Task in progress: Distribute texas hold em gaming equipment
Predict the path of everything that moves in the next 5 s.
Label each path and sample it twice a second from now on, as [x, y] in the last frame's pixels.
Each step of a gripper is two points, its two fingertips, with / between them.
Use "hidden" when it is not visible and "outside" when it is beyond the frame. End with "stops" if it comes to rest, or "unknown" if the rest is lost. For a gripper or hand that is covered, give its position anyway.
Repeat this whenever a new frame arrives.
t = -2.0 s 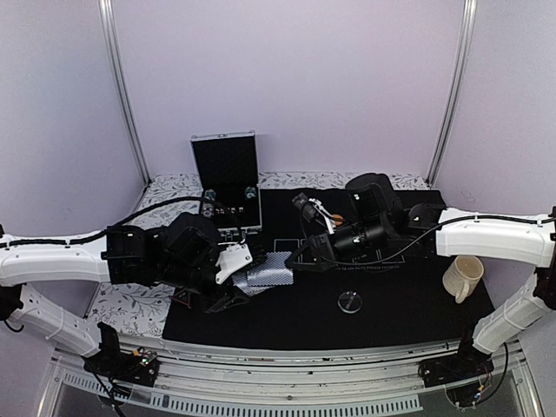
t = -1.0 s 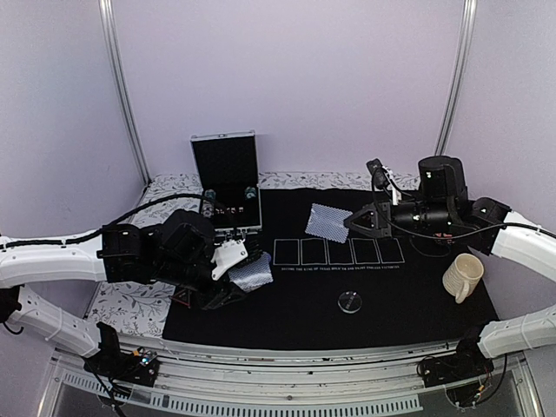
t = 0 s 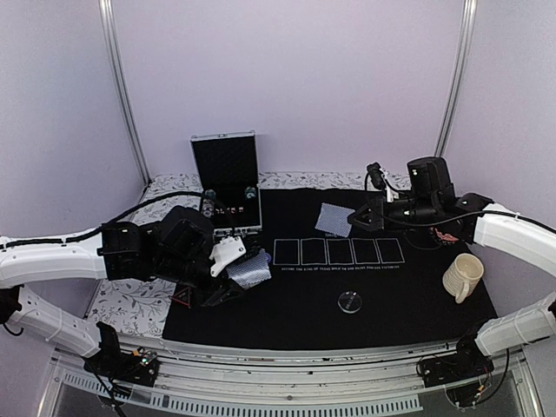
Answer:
blue-backed playing card: [335, 220] [316, 196] [317, 203] [318, 207] hidden hidden hidden [318, 207] stops
blue-backed playing card: [248, 269] [248, 264] [248, 264] [248, 264] [248, 265] [248, 265] [248, 266] [249, 266] [256, 260] [278, 249] [290, 274]
right gripper: [347, 217]/[347, 220] [324, 195]/[325, 197] [325, 195]/[328, 202] [327, 187]/[332, 197] [296, 212]/[290, 230] [280, 228]/[273, 243] [268, 239]/[264, 250] [259, 251]/[259, 253] [267, 245]/[268, 248] [291, 238]/[292, 240] [301, 264]/[302, 267]

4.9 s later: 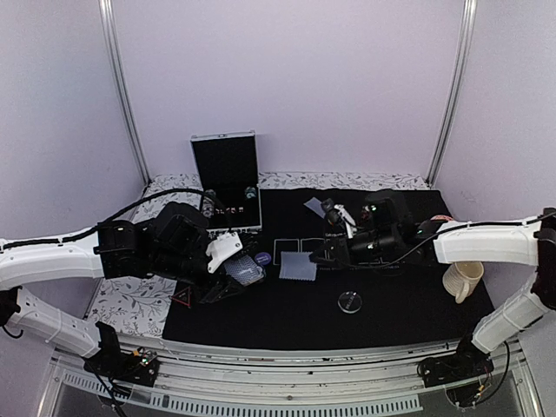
blue-backed playing card: [298, 266] [263, 300] [259, 308] stops
blue-backed playing card: [242, 268] [242, 268] [242, 269] [242, 269] [242, 270] [242, 270] [242, 270] [242, 270] [243, 269] [251, 263] [286, 233]
right gripper: [309, 256]/[310, 259] [272, 290]/[273, 293] [269, 279]/[266, 293] [265, 257]/[266, 271] [253, 252]/[255, 265] [241, 261]/[243, 272] [244, 263]/[245, 271] [246, 266]/[247, 270] [250, 265]/[251, 268] [262, 261]/[263, 263] [297, 235]/[297, 237]

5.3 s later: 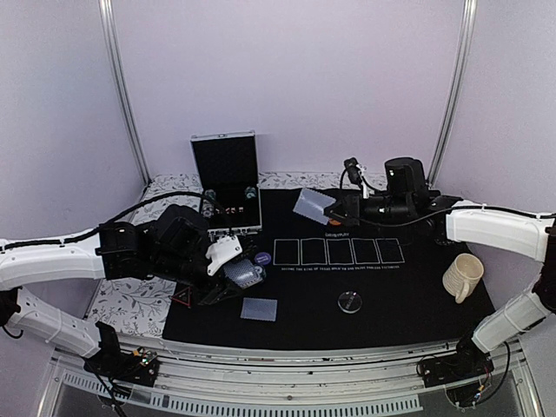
blue-backed playing card: [314, 206] [312, 190] [310, 201] [308, 208] stops
blue-backed playing card: [242, 271] [242, 272] [243, 272] [243, 273] [243, 274] [243, 274] [243, 274] [243, 273] [244, 271] [250, 265] [267, 252]
right gripper: [323, 210]/[324, 213] [316, 194]/[317, 197] [314, 201]/[316, 206] [310, 189]/[316, 198] [285, 201]/[292, 214] [252, 252]/[253, 264] [241, 262]/[243, 272] [245, 265]/[246, 271] [250, 264]/[251, 267] [257, 257]/[258, 260] [275, 247]/[276, 250]

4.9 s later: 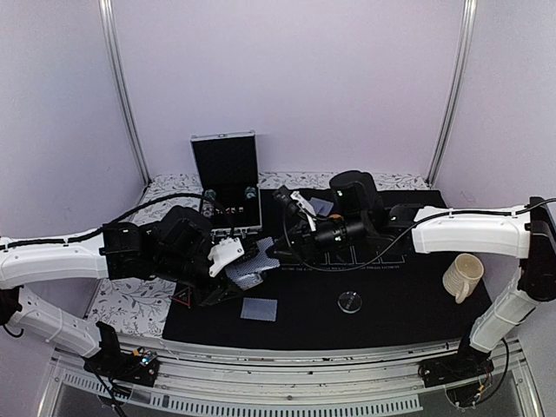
deck of blue-backed playing cards: [243, 275] [242, 272] [237, 264] [235, 262] [235, 262] [238, 265] stops
blue-backed playing card: [258, 256] [293, 243] [264, 299] [250, 308] [251, 317] stops
red face card with blue back: [243, 274] [242, 271] [237, 263] [235, 261] [235, 261] [238, 264] [239, 266] [238, 266] [239, 264] [241, 262] [247, 254]
left gripper: [256, 253]/[242, 294] [255, 251]/[241, 291] [249, 242]/[234, 283] [246, 239]/[231, 281] [246, 239]/[231, 281] [249, 243]/[235, 285] stops
right gripper: [266, 250]/[267, 253] [303, 241]/[304, 244] [273, 297]/[274, 300] [259, 302]/[260, 306] [265, 298]/[262, 307] [274, 256]/[274, 268] [251, 248]/[255, 258] [241, 255]/[243, 264] [240, 257]/[242, 264] [247, 255]/[248, 259] [257, 248]/[258, 250]

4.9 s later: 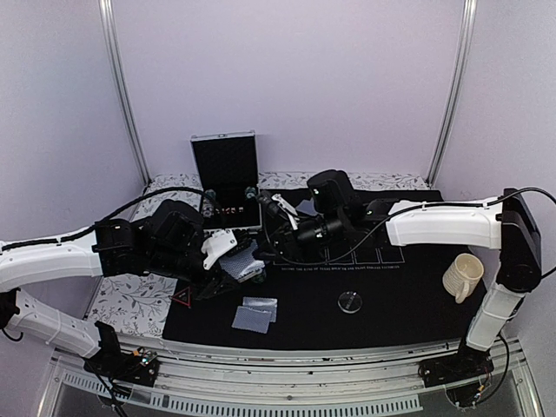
deck of blue-backed playing cards: [240, 267] [239, 267] [238, 267] [234, 260] stops
red face card with blue back: [242, 260] [271, 225] [296, 218] hidden hidden hidden [288, 251] stops
left gripper: [249, 244]/[236, 286] [249, 244]/[236, 286] [249, 244]/[236, 286] [245, 238]/[231, 280] stops
right gripper: [252, 253]/[253, 255] [283, 222]/[283, 224] [306, 215]/[307, 218] [294, 235]/[296, 238] [286, 253]/[288, 255] [283, 259]/[287, 262] [282, 257]/[292, 263] [286, 253]/[298, 260] [294, 244]/[305, 251] [302, 235]/[311, 241] [303, 233]/[311, 239]

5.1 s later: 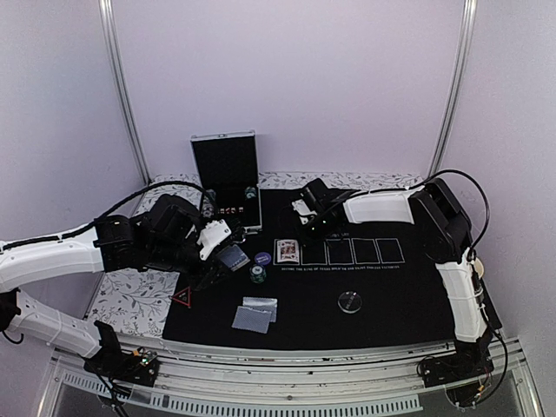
right gripper: [302, 234]/[311, 239] [311, 222]/[317, 228] [308, 249]/[311, 251] [301, 253]/[304, 255] [296, 255]/[298, 257] [280, 246]/[284, 250] [249, 231]/[256, 241] [240, 243]/[243, 256] [233, 248]/[236, 261] [235, 252]/[238, 262] [238, 256]/[240, 262]

